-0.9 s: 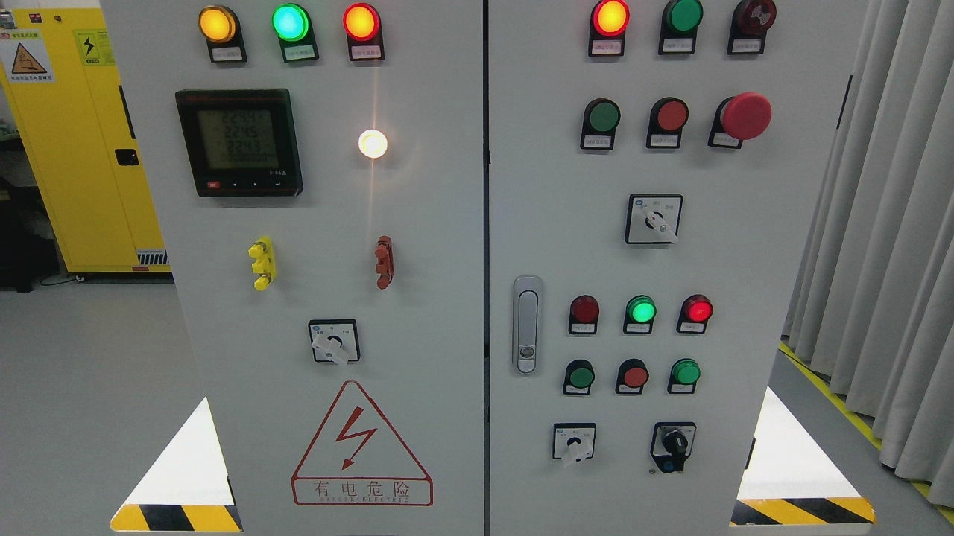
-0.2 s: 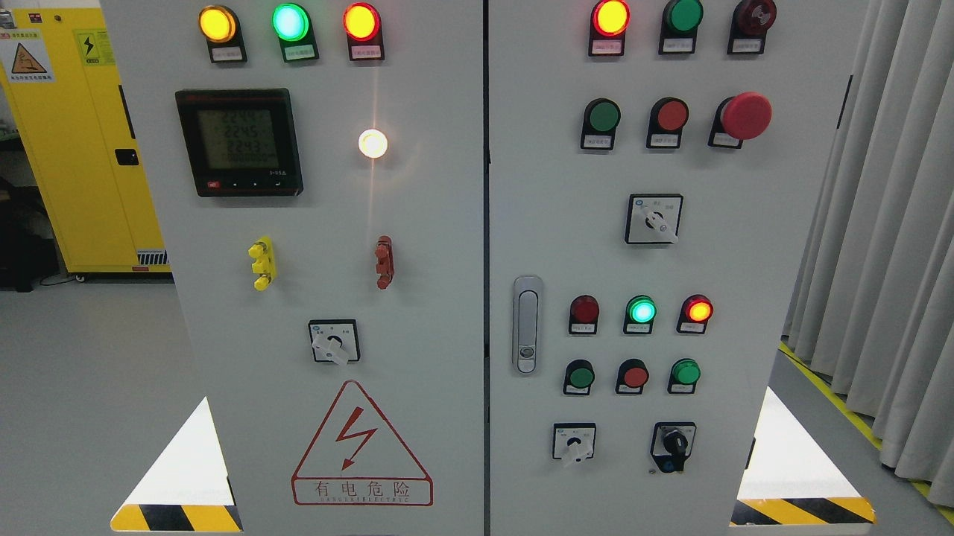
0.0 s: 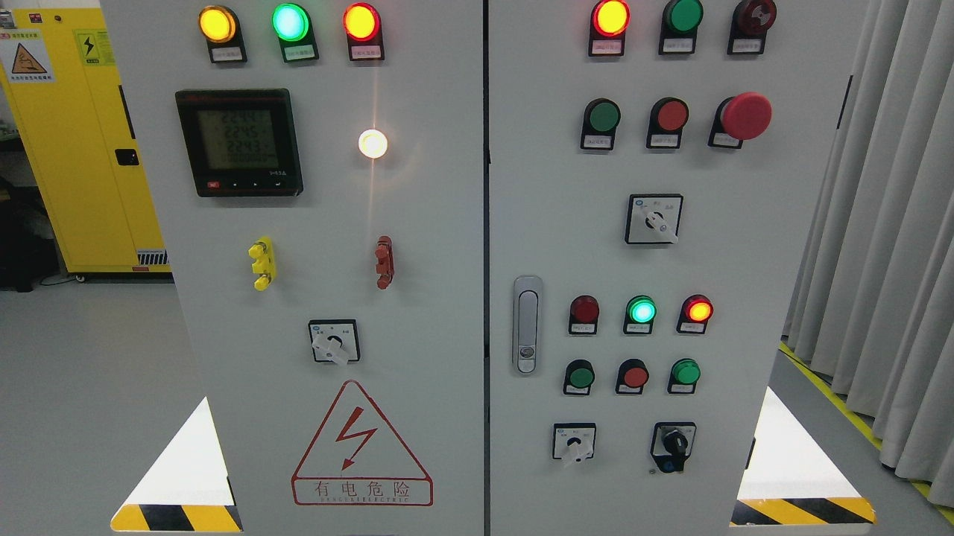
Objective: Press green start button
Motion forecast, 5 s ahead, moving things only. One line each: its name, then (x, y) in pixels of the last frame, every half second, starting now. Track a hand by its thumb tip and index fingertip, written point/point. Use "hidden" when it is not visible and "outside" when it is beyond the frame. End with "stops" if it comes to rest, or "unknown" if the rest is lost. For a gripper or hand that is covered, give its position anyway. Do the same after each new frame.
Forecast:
robot hand: outside outside outside outside outside outside (592, 524)/(599, 442) (582, 497)/(591, 396) (574, 484)/(584, 386) stops

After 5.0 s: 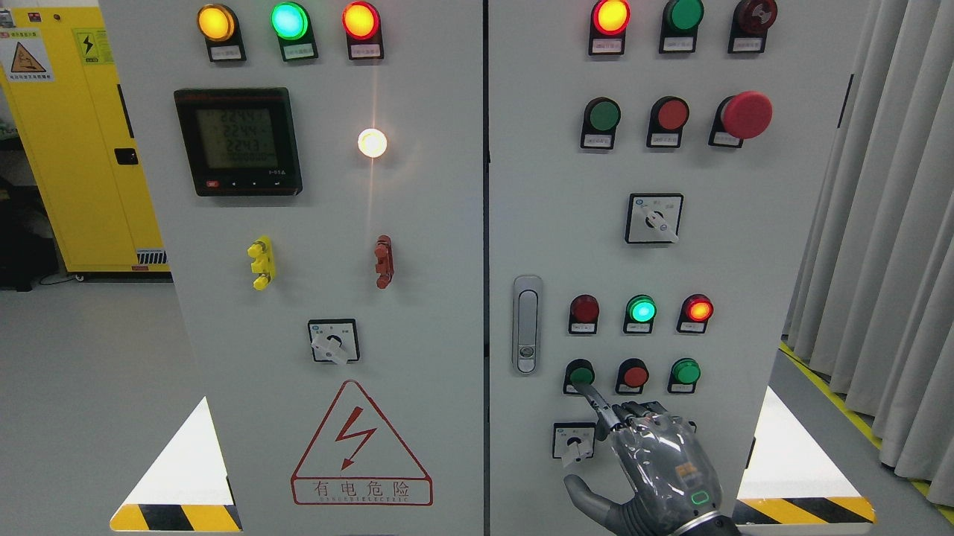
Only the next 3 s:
robot hand: (569, 478)/(580, 384) (569, 473)/(577, 381) (571, 471)/(578, 380) (573, 483)/(587, 386) (572, 499)/(595, 396) (584, 535)/(601, 429) (608, 535)/(610, 430)

